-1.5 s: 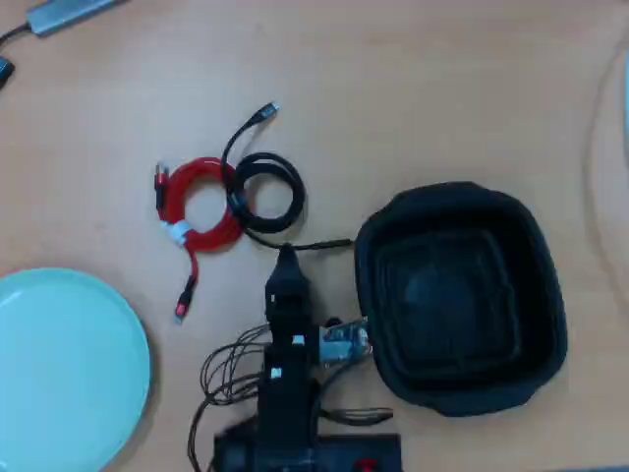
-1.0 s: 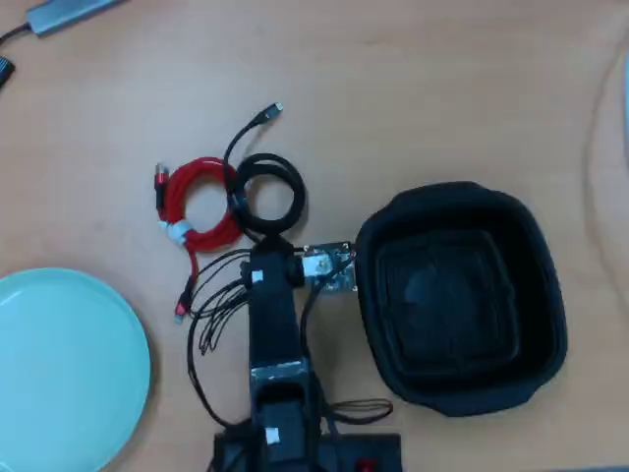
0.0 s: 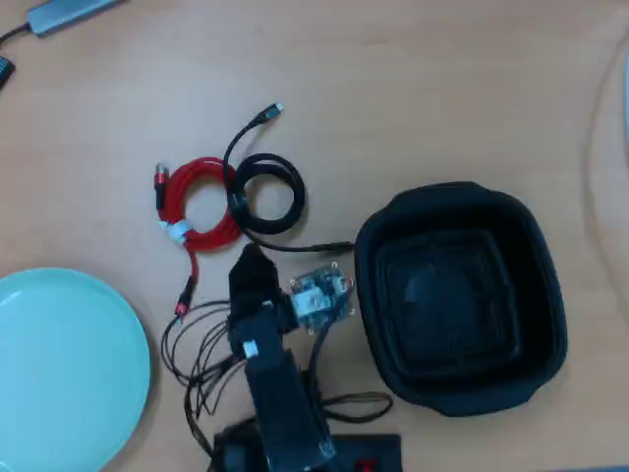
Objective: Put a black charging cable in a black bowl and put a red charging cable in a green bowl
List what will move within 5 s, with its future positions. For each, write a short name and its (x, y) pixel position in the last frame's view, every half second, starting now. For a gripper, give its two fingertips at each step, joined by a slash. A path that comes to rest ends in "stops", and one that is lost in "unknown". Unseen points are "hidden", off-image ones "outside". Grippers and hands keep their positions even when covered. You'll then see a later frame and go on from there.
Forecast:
black charging cable: (267, 190) (267, 190) (267, 190) (267, 190) (267, 190) (267, 190) (267, 190) (267, 190) (270, 193) (255, 205) (254, 213)
gripper: (254, 250)/(260, 308) (238, 231)/(245, 291) (241, 200)/(237, 263) (264, 200)/(237, 249) (264, 192)/(240, 238) (262, 179)/(240, 224) (267, 183)/(244, 226) (278, 193)/(253, 234) (258, 240)/(258, 240) (236, 216)/(236, 216) (228, 212)/(228, 212)

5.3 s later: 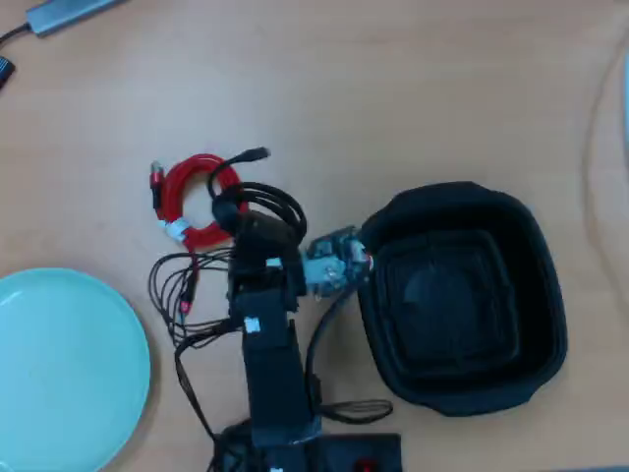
black charging cable: (264, 215) (288, 248) (315, 274) (345, 289) (376, 304) (396, 313) (410, 319) (423, 325) stops
black square bowl: (460, 298) (460, 298) (460, 298) (460, 298) (460, 298) (464, 295) (471, 290) (478, 284) stops
gripper: (256, 211)/(256, 211) (289, 220)/(289, 220) (320, 230)/(320, 230) (422, 295)/(422, 295) (429, 316)/(429, 316) (425, 291)/(425, 291) (451, 288)/(423, 292) (448, 281)/(420, 285) (301, 202)/(287, 224) (236, 223)/(233, 249) (184, 206)/(189, 233)

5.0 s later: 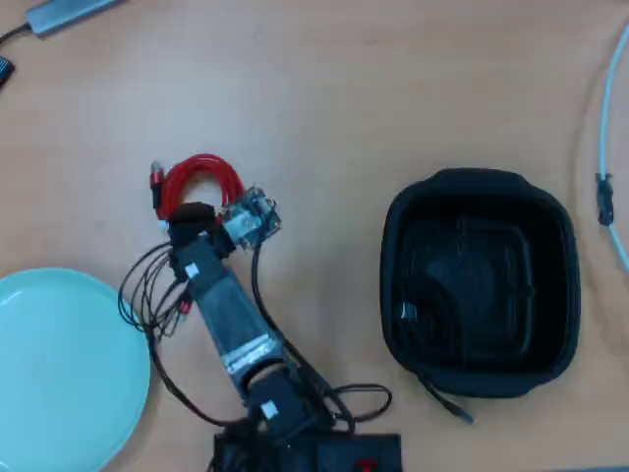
red charging cable: (200, 209) (200, 209) (200, 209) (200, 209) (200, 209) (199, 209) (191, 208) (166, 218) (102, 273) (38, 329) (7, 363)
gripper: (184, 206)/(189, 233) (171, 226)/(164, 251) (153, 213)/(146, 237) (145, 237)/(140, 262) (154, 209)/(146, 235) (178, 211)/(169, 236) (177, 221)/(169, 241) (169, 236)/(166, 241) (98, 257)/(99, 264) outside/(1, 366) outside

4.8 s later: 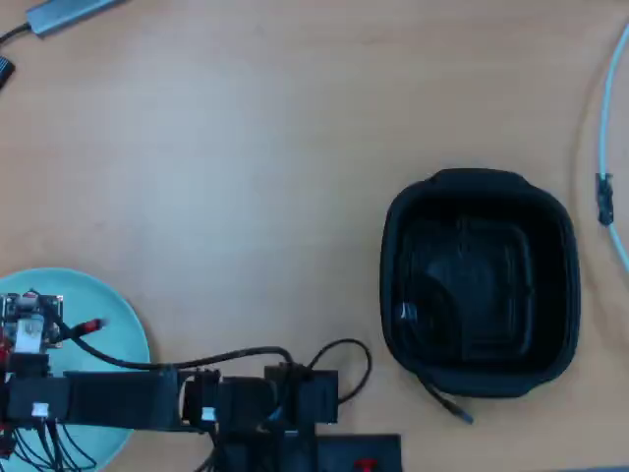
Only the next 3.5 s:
red charging cable: (0, 362) (18, 364) (35, 365) (53, 367) stops
gripper: outside (4, 378)/(10, 379) (22, 364)/(77, 378) (91, 226)/(138, 257) (221, 158)/(250, 206) (246, 187)/(271, 239) (271, 226)/(287, 278) (300, 255)/(305, 284)

